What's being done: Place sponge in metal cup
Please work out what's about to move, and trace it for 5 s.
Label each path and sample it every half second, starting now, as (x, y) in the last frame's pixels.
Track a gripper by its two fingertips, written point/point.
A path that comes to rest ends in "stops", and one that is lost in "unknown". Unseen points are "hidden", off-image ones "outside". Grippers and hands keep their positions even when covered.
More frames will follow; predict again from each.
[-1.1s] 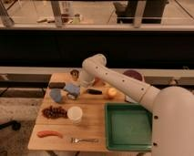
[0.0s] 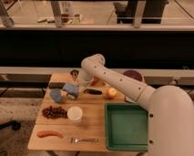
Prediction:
blue sponge: (71, 89) (71, 89) (70, 89) (69, 86) (69, 82) (68, 79) (68, 76) (69, 74) (70, 72) stops
robot's right gripper: (79, 90)/(78, 88) (78, 90)/(77, 88) (78, 90)/(77, 89) (77, 87)/(76, 86) (77, 83)/(76, 82) (76, 80)/(75, 79) (75, 76)/(74, 75) (74, 73)/(74, 72) (76, 72)/(75, 72) stops

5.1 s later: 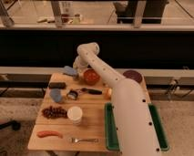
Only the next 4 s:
robot's right gripper: (77, 71)/(76, 71) (77, 71)/(76, 70) (78, 70)/(77, 70) (78, 70)/(77, 69) (78, 70)/(78, 69) (79, 71)/(77, 68) (82, 75)/(74, 64) (84, 76)/(74, 64) (82, 76)/(72, 63)

